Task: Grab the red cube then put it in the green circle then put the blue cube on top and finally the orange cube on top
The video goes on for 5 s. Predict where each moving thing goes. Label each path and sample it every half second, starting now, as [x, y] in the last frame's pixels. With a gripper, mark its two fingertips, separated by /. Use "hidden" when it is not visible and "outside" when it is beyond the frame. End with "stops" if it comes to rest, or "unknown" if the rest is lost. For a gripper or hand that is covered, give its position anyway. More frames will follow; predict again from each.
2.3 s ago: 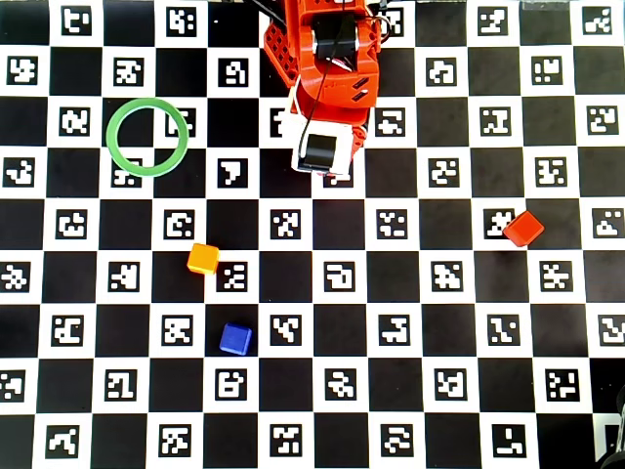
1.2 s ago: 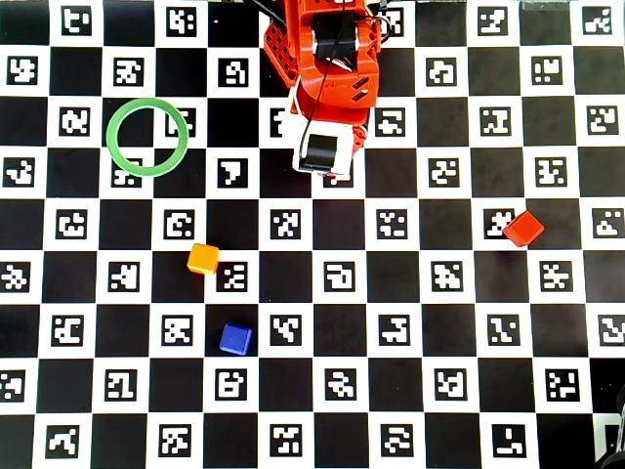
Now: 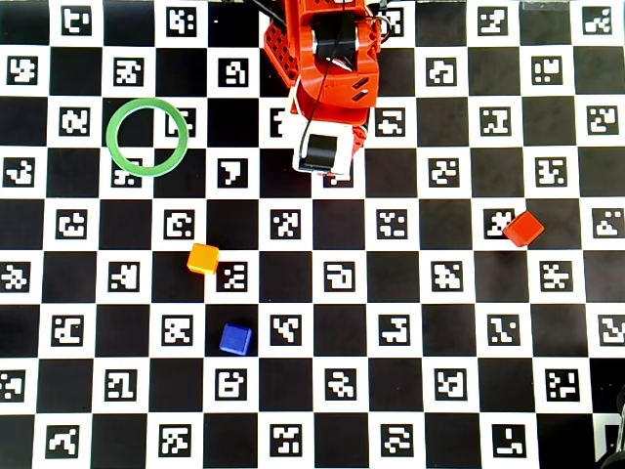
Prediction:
red robot gripper: [328, 163]/[331, 172] [328, 163]/[331, 172] [328, 163]/[331, 172] [330, 160]/[337, 169] [346, 165]/[358, 178] [385, 182]/[401, 205] [431, 188]/[458, 225] [484, 182]/[529, 232] [512, 192]/[558, 240] [514, 200]/[560, 250] [520, 205]/[567, 255]

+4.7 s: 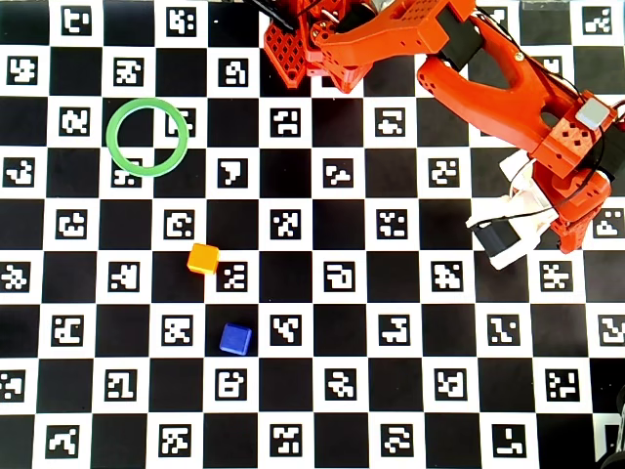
red robot gripper: [518, 200]/[565, 251] [522, 208]/[568, 258] [516, 211]/[559, 257] [513, 217]/[546, 260] [513, 218]/[536, 245] [511, 213]/[529, 235] [499, 201]/[517, 223] [465, 213]/[482, 236] [375, 231]/[389, 260] [233, 210]/[242, 241] [161, 163]/[168, 193]

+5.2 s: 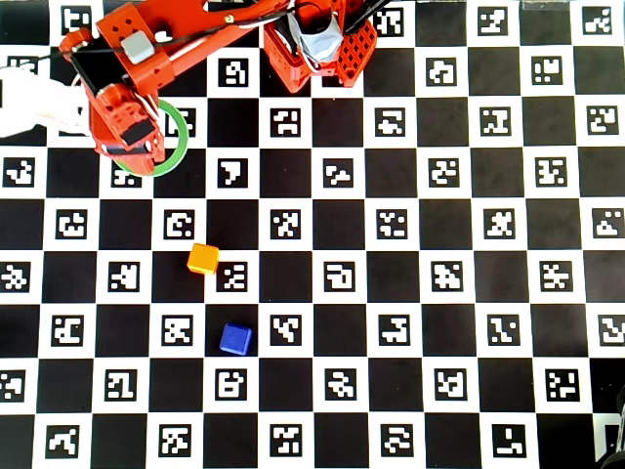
red cube: hidden [135, 124] [137, 127] [143, 131] stops
red robot gripper: [140, 141]/[146, 171] [130, 111]/[132, 143] [132, 114]/[134, 146] [141, 118]/[142, 150] [143, 120]/[142, 151] [144, 120]/[143, 153] [145, 120]/[143, 161] [145, 118]/[140, 178] [140, 113]/[133, 185] [134, 113]/[123, 190] [146, 140]/[132, 227]

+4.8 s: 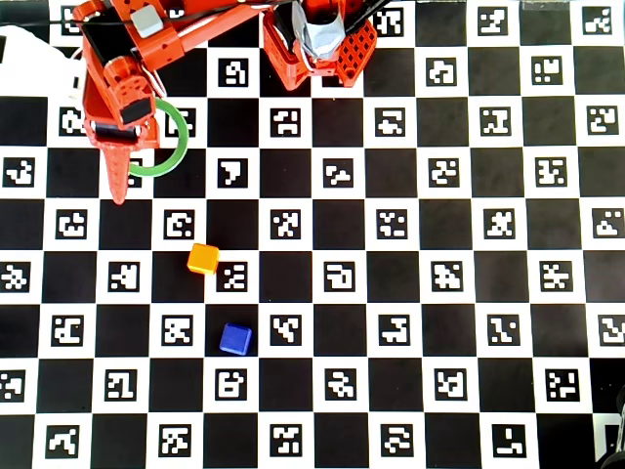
red robot gripper: [134, 119]/[119, 203] [163, 172]/[152, 262] [199, 231]/[187, 322] [227, 277]/[212, 363] [234, 297]/[221, 375] [241, 313]/[232, 383] [243, 320]/[236, 386] [243, 325]/[237, 388] [239, 325]/[230, 388] [238, 325]/[230, 376] [238, 325]/[233, 354]

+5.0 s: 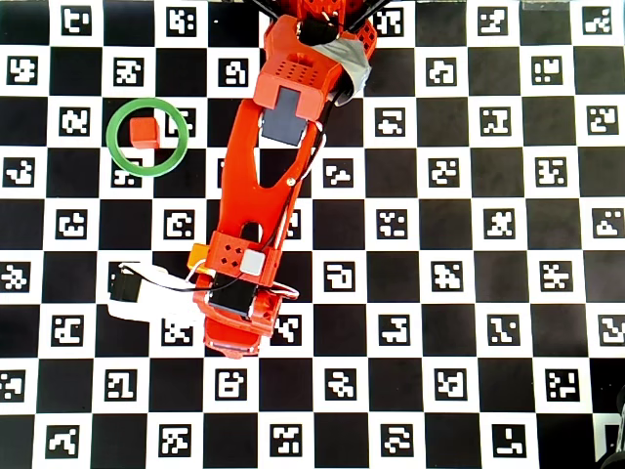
blue cube: hidden hidden hidden [210, 260] [186, 193] [171, 156] [162, 139] [153, 123] [144, 119] stops
red robot gripper: [238, 325]/[233, 354] [238, 325]/[233, 354] [240, 303]/[235, 334] [213, 248]/[202, 282] [188, 180]/[183, 215] [173, 142]/[170, 178] [164, 126]/[162, 161] [155, 109]/[154, 144] [146, 106]/[145, 140] stops

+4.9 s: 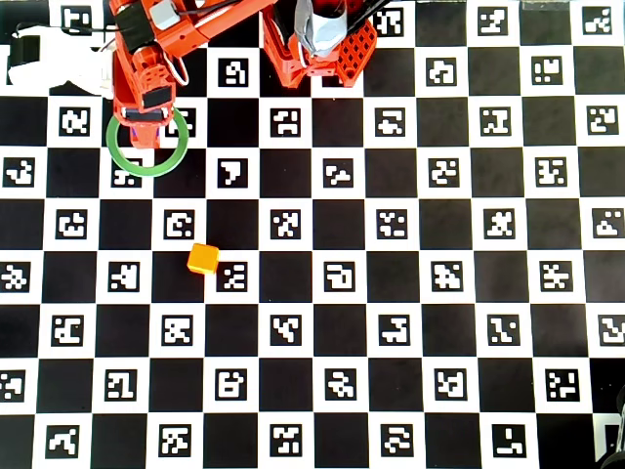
red robot gripper: [146, 109]/[146, 143] [144, 110]/[143, 144] [145, 111]/[146, 150] [146, 111]/[147, 166] [148, 107]/[151, 181] [155, 88]/[157, 166] [156, 87]/[140, 170] [171, 108]/[149, 198] [193, 162]/[174, 253] [205, 199]/[187, 284] [211, 225]/[192, 301]

